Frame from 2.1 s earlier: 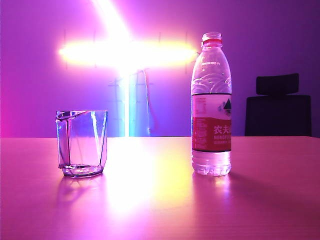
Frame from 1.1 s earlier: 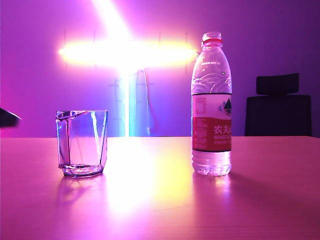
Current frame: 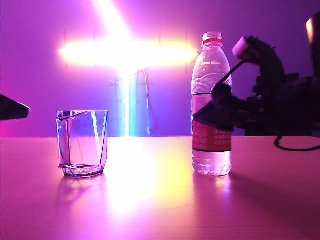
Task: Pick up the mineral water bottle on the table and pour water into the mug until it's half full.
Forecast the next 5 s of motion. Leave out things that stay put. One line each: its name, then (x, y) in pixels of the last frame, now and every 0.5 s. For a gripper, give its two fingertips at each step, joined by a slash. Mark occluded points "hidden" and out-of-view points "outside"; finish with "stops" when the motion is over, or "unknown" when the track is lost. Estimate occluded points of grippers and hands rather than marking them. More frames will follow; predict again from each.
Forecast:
clear water bottle with red label: (212, 104) (213, 104) (215, 102) (185, 87) (151, 93) (149, 93) (150, 91) (150, 89) (154, 89) (157, 89) (158, 84)
robot's left gripper: (33, 109)/(33, 109) (33, 108)/(33, 108) (17, 97)/(17, 97) outside outside stops
robot's right gripper: (199, 118)/(232, 123) (190, 117)/(217, 121) (196, 116)/(213, 118) (169, 103)/(183, 99) (151, 114)/(159, 101) (158, 113)/(161, 96) (161, 107)/(161, 90) (164, 102)/(163, 84) (168, 103)/(166, 85) (170, 102)/(167, 85) (170, 97)/(168, 79)

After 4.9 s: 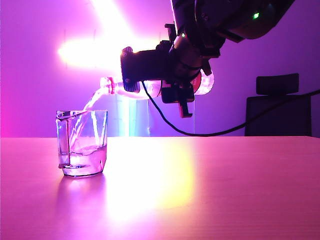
clear water bottle with red label: (158, 84) (158, 84) (158, 81) (160, 76) (171, 84) (192, 102) (205, 104) stops
robot's right gripper: (170, 97)/(168, 79) (170, 97)/(168, 79) (170, 103)/(171, 86) (162, 95)/(174, 82) (159, 111)/(177, 108) (179, 120)/(198, 121) (188, 118)/(208, 122) (181, 126)/(220, 131) (199, 107)/(241, 116) (196, 65)/(234, 82) (223, 41)/(224, 41)

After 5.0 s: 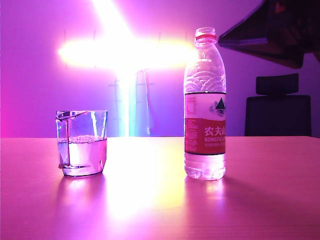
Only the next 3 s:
robot's right gripper: (224, 40)/(224, 40) (225, 40)/(225, 40) (291, 25)/(291, 25) outside outside outside unknown

